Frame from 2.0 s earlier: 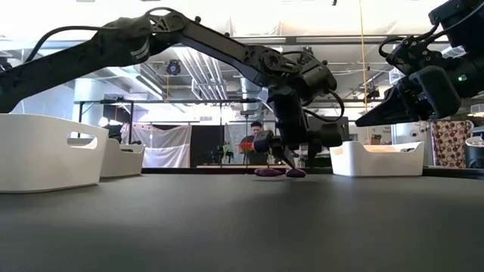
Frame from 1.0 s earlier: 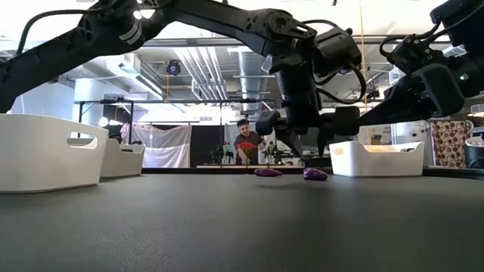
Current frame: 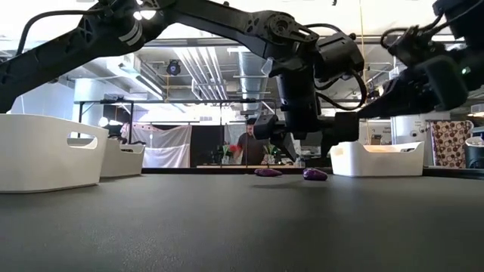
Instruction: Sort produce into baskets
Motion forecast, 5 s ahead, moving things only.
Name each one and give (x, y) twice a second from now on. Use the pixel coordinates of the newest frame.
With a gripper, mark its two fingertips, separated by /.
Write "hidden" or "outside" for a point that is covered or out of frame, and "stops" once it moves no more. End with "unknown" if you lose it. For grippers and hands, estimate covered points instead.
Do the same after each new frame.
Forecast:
purple toy eggplant: (315, 175) (315, 175) (316, 174) (321, 174) (273, 118) (214, 82) (101, 120) hidden hidden hidden hidden
left gripper: (294, 162)/(323, 163) (299, 165)/(330, 167) (299, 180)/(330, 181) (317, 179)/(330, 182) (268, 123)/(278, 127) (212, 87)/(215, 89) (95, 123)/(101, 127) (106, 145)/(115, 148) (123, 131)/(138, 135) (153, 129)/(171, 133) (201, 143)/(222, 147)
right gripper: (355, 114)/(357, 118) (375, 116)/(377, 119) (374, 116)/(376, 119) (374, 116)/(376, 119) (375, 118)/(376, 122) (376, 123)/(377, 127) (371, 122)/(374, 125) (369, 116)/(371, 121) stops

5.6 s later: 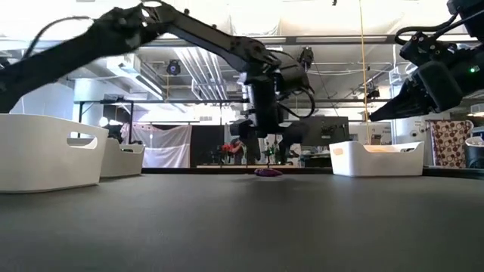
purple toy eggplant: (269, 173) (275, 173) (281, 173) (281, 173) (274, 174) (256, 175) (242, 175) (242, 175) (242, 175) hidden hidden
left gripper: (259, 160)/(283, 164) (273, 164)/(295, 166) (287, 168)/(306, 168) (292, 162)/(312, 162) (276, 170)/(299, 170) (258, 164)/(278, 171) (241, 155)/(253, 165) (239, 163)/(241, 173) (236, 172)/(229, 180) (228, 160)/(219, 167) (218, 142)/(211, 149)
right gripper: (369, 116)/(371, 121) (369, 117)/(371, 122) (369, 118)/(371, 122) (369, 118)/(371, 122) (369, 118)/(371, 122) (369, 118)/(371, 122) (370, 119)/(372, 124) (371, 123)/(374, 127) (373, 126)/(376, 130) stops

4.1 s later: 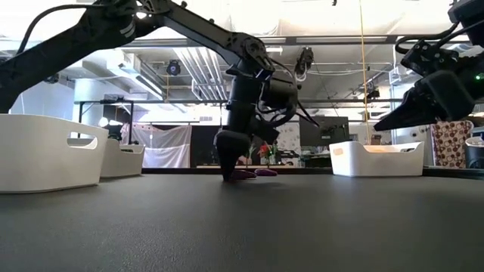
left gripper: (236, 174)/(226, 181) (226, 156)/(217, 164) (217, 139)/(209, 146) (199, 127)/(193, 133) (149, 137)/(150, 142) (98, 147)/(107, 151) (98, 140)/(107, 146) (98, 134)/(107, 140) (174, 119)/(181, 124) (204, 145)/(200, 152) (226, 156)/(224, 159)

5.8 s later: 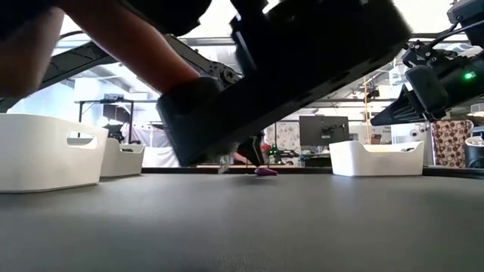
purple toy eggplant: (265, 172) (265, 172) (265, 172) (258, 172) (210, 149) (163, 126) hidden hidden hidden hidden hidden
left gripper: (259, 166)/(263, 164) (253, 169)/(261, 167) (249, 175)/(259, 172) (248, 176)/(254, 172) (200, 149)/(211, 149) (151, 122)/(168, 125) (114, 135)/(116, 139) (91, 142)/(83, 145) (89, 138)/(80, 140) (110, 113)/(105, 119) (145, 88)/(144, 99)
right gripper: (370, 121)/(372, 125) (370, 121)/(372, 125) (370, 119)/(372, 124) (361, 107)/(363, 111) (357, 114)/(360, 119) (353, 122)/(357, 127) (319, 120)/(322, 125) (283, 122)/(286, 128) (246, 132)/(249, 137) (241, 125)/(244, 129) (243, 106)/(246, 110)

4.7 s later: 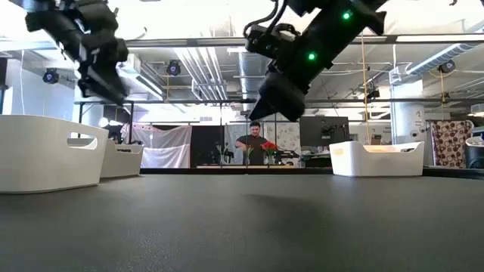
left gripper: (125, 98)/(122, 107) (158, 81)/(158, 94) (154, 47)/(162, 61) (150, 53)/(159, 65) (140, 67)/(150, 75) (127, 71)/(135, 75) (123, 77)/(133, 88) (127, 82)/(134, 92) (127, 84)/(135, 93) (128, 81)/(136, 91) (129, 79)/(136, 89)
right gripper: (248, 117)/(251, 121) (240, 98)/(242, 103) (308, 74)/(310, 79) (368, 62)/(371, 66) (388, 66)/(390, 71) stops

